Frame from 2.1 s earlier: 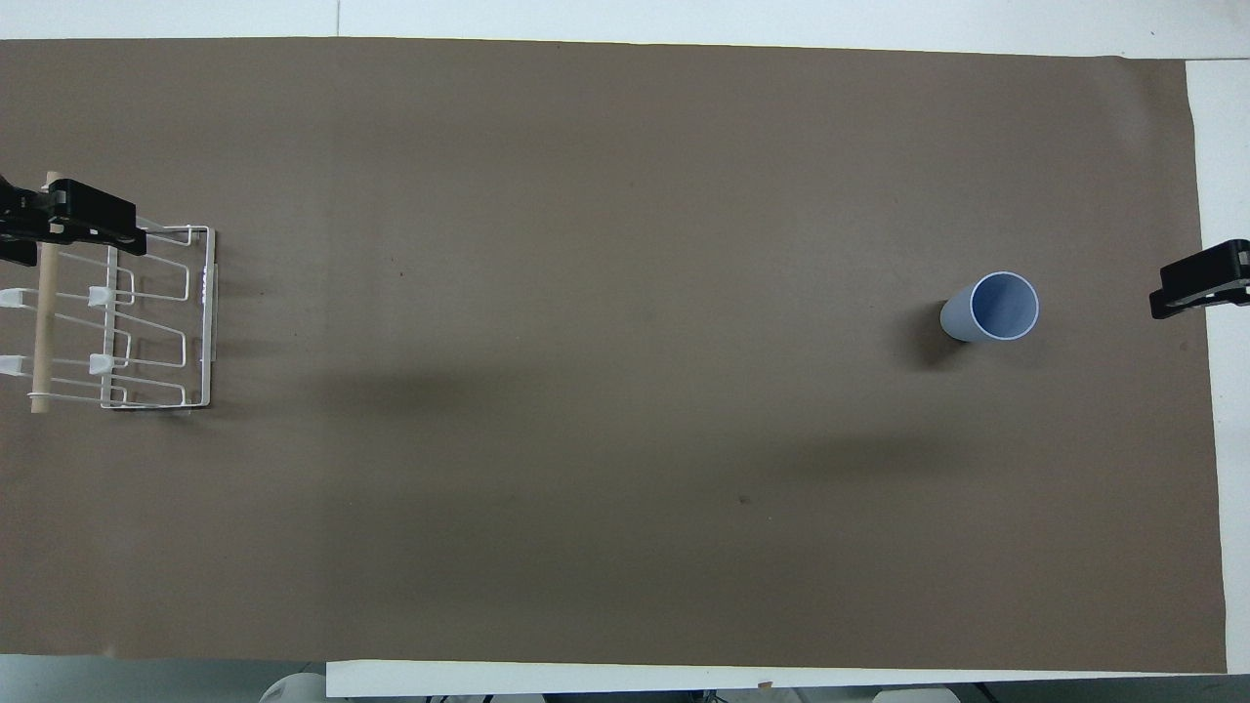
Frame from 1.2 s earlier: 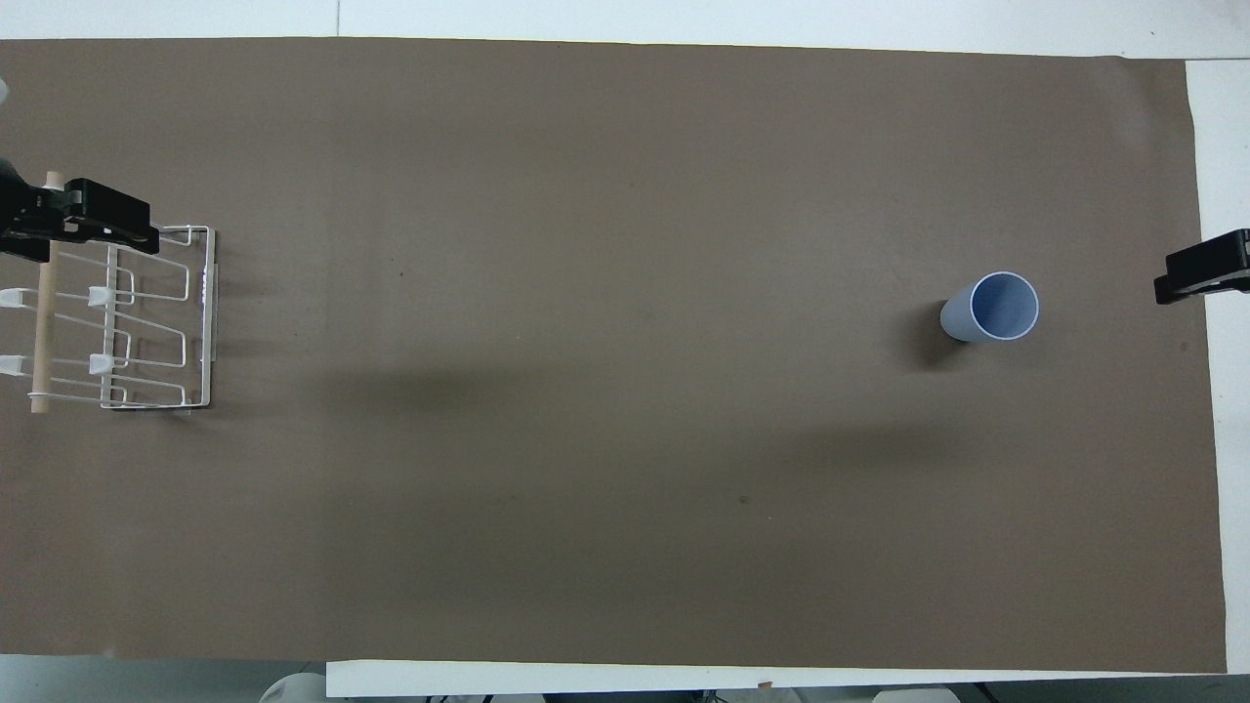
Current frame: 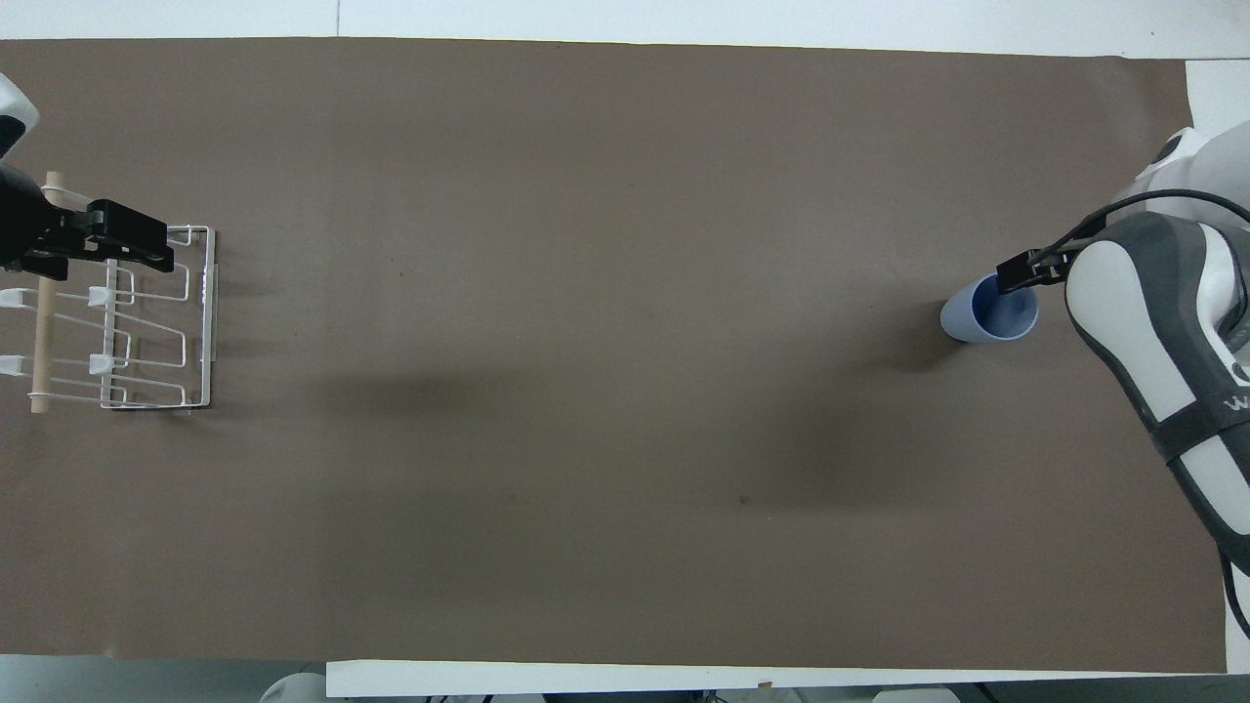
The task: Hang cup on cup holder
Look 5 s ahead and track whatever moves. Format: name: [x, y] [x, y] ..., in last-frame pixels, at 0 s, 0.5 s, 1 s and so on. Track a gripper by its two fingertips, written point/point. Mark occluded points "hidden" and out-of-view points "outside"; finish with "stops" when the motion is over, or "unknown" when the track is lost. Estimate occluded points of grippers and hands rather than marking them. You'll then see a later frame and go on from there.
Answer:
light blue cup: [990, 309] [990, 309] [990, 309] [991, 309] [993, 308] [971, 297] [868, 267] [733, 252] [633, 254] [607, 254] [603, 258]
robot's left gripper: [160, 259]/[60, 267] [161, 259]/[60, 268] [161, 257]/[61, 266] [160, 257]/[60, 266] [163, 262]/[63, 270] [162, 261]/[62, 270] [159, 256]/[59, 265] [160, 256]/[60, 268] [182, 250]/[87, 287] [226, 232]/[188, 324] [302, 239]/[291, 338]
robot's right gripper: [1064, 277]/[998, 287] [1055, 289]/[994, 301] [1047, 300]/[999, 310] [1033, 305]/[1007, 310] [1017, 306]/[1014, 307] [1006, 298]/[1003, 298] [903, 273]/[901, 273] [759, 263]/[757, 262] [660, 271]/[658, 269] [637, 277]/[635, 275] [636, 279]/[634, 277]

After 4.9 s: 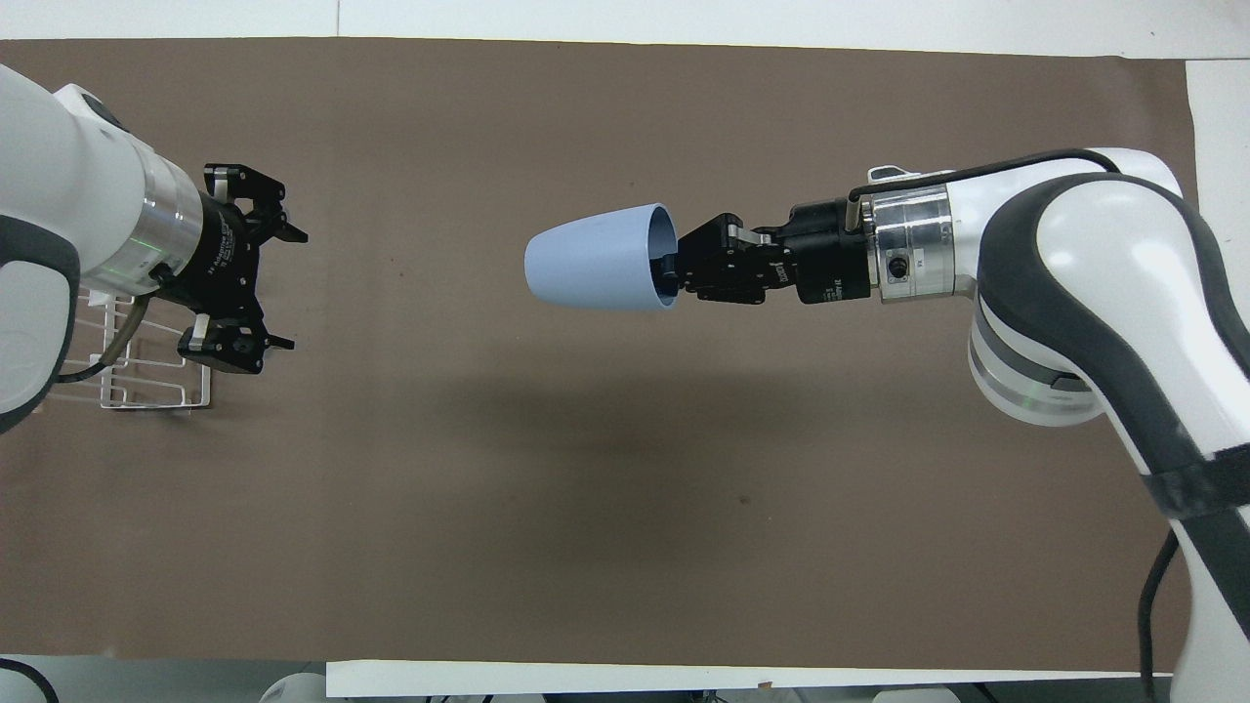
light blue cup: [603, 258] [604, 258] [605, 263] [605, 265] [605, 266] [607, 264] [605, 264] [604, 260] [557, 261] [362, 230] hidden
robot's left gripper: [292, 240]/[280, 338] [409, 252]/[402, 354] [499, 243]/[506, 348] [544, 215]/[553, 316] [571, 216]/[580, 317] [582, 233]/[588, 305] [582, 232]/[587, 305] [577, 229]/[583, 301] [551, 229]/[555, 300] [333, 189]/[328, 257] [175, 188]/[157, 250]
robot's right gripper: [636, 279]/[634, 277] [636, 280]/[634, 278] [637, 284]/[635, 283] [637, 286]/[636, 284] [639, 286]/[638, 284] [641, 283]/[640, 281] [641, 285]/[637, 280] [677, 299]/[646, 271] [875, 273]/[822, 258] [1075, 253]/[994, 257] outside/[1149, 303]

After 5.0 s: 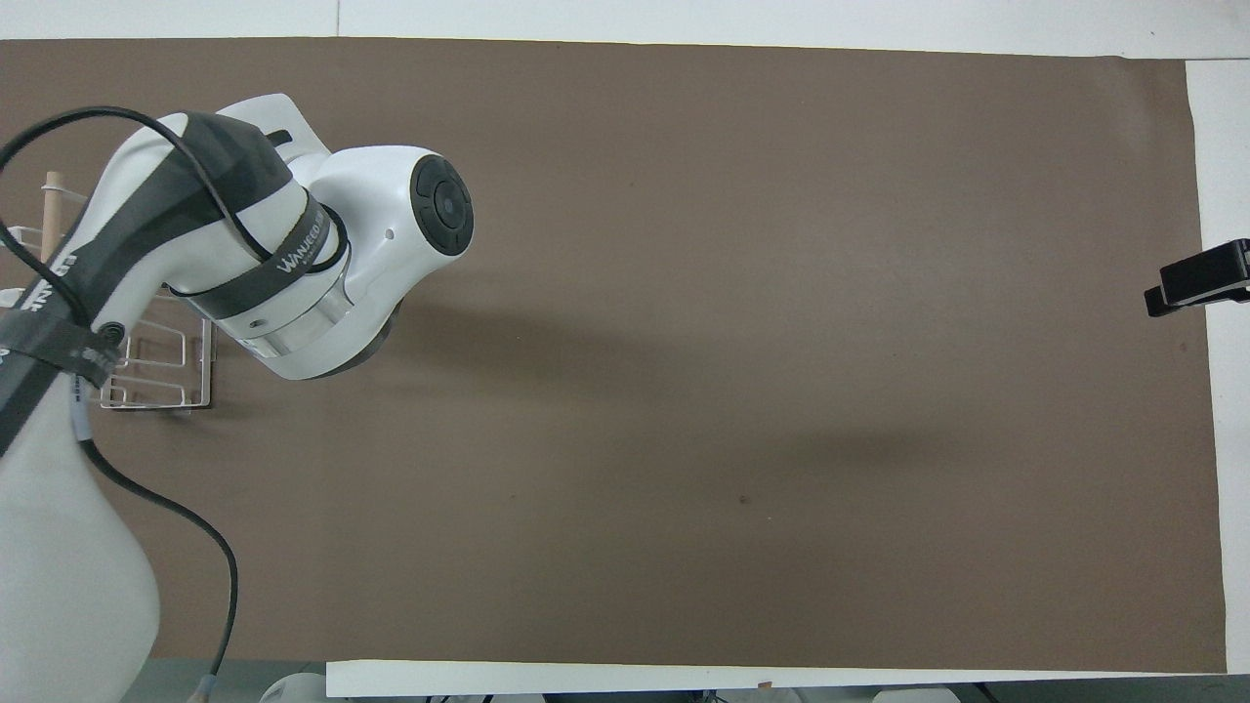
light blue cup: hidden [106, 213] [89, 202] [66, 196] [74, 199] [79, 206] hidden [143, 242] stops
robot's left gripper: [170, 189]/[152, 250] [75, 181]/[54, 242] [47, 162]/[27, 224] [17, 157]/outside [29, 158]/[10, 218] [32, 170]/[12, 228] [36, 141]/[12, 225] [35, 113]/[28, 210] outside outside [5, 188]/outside
robot's right gripper: outside/[1151, 305] outside/[1162, 324] outside/[1155, 338] stops

